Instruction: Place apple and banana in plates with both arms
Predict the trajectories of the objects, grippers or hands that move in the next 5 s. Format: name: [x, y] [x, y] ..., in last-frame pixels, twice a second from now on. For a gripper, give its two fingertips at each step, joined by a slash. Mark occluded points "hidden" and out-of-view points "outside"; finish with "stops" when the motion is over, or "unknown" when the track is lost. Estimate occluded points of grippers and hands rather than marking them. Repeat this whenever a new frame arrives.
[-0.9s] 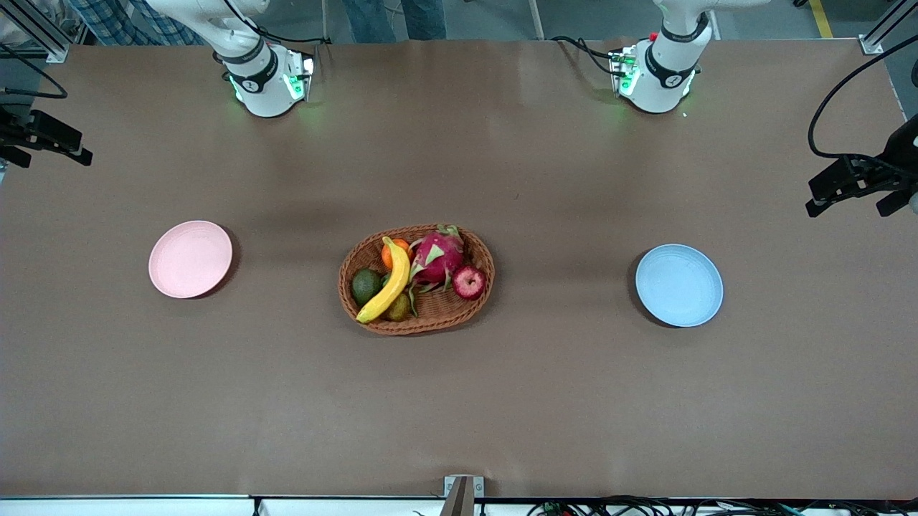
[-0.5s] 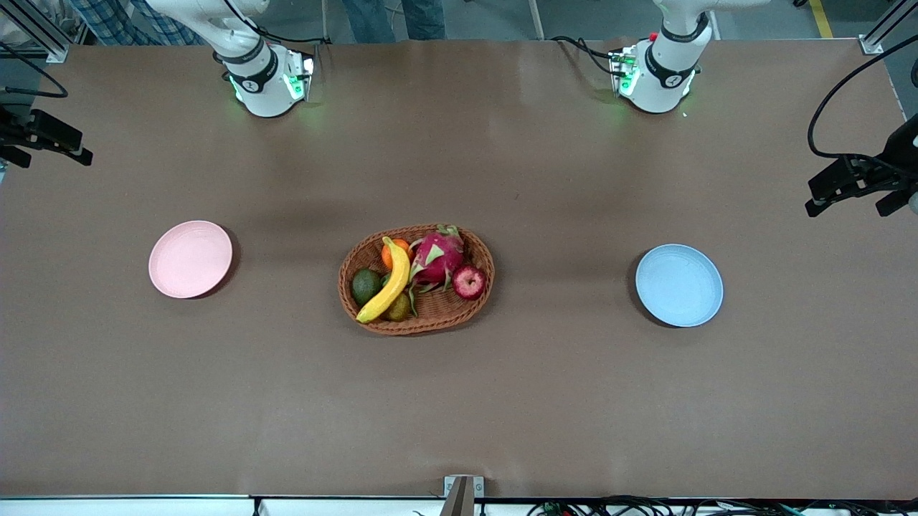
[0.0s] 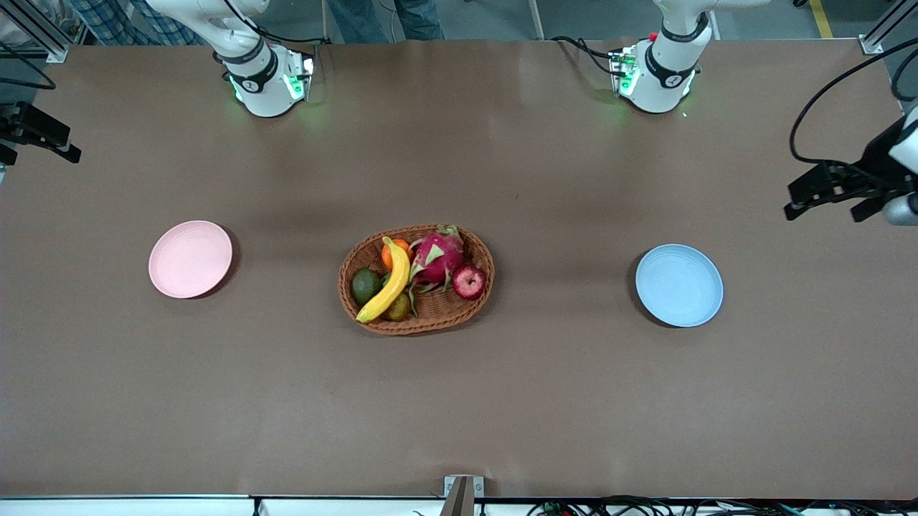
yellow banana: [390, 282] [390, 282] [390, 282] [390, 282] [390, 282] [372, 287] [340, 296] [240, 287] [179, 264] [190, 256] [201, 255]
red apple: [469, 282] [469, 282] [469, 282] [469, 282] [469, 282] [469, 282] [469, 282] [469, 282] [469, 282] [476, 281] [532, 272]
robot's left gripper: [787, 216]/[848, 217] [608, 252]/[656, 242] [523, 293]/[562, 274] [466, 300]/[500, 280] [452, 289]/[486, 270] [454, 289]/[487, 270] [455, 290]/[487, 271] [454, 293]/[484, 270] [456, 296]/[481, 269] [461, 290]/[480, 267] [532, 294]/[552, 267]
robot's right gripper: [17, 160]/[77, 158] [56, 225]/[109, 225] [147, 268]/[193, 277] [315, 280]/[350, 302] [373, 281]/[401, 306] [375, 290]/[389, 303] [334, 307]/[347, 318] [230, 300]/[245, 307] [175, 274]/[189, 276] [190, 263]/[202, 263] [193, 265]/[212, 265]

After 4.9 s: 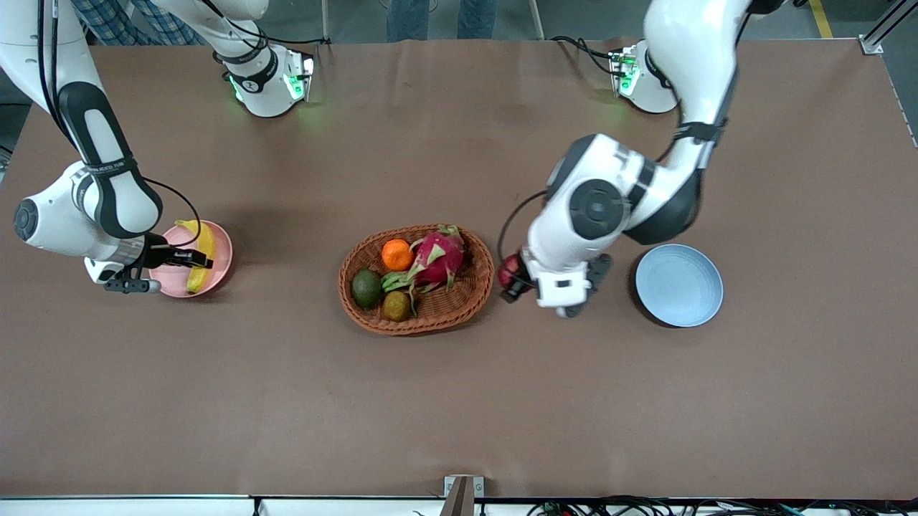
red apple: [515, 272] [612, 272] [689, 273] [686, 274] [680, 272] [673, 266] [667, 261] stops
robot's left gripper: [511, 292]/[532, 264] [638, 292]/[660, 267] [686, 287]/[706, 266] [678, 289]/[697, 269] [685, 298]/[713, 274] [720, 288]/[760, 278] [796, 253]/[850, 249] [796, 210]/[858, 210] [805, 211]/[868, 210] [797, 194]/[860, 193] [797, 192]/[859, 191]
robot's right gripper: [196, 264]/[210, 264] [173, 280]/[202, 277] [136, 282]/[175, 281] [102, 255]/[152, 258] [70, 247]/[124, 251] [56, 247]/[111, 253] [60, 230]/[115, 234] [53, 215]/[108, 219] [39, 180]/[95, 185] [30, 165]/[87, 170] [34, 161]/[92, 164]

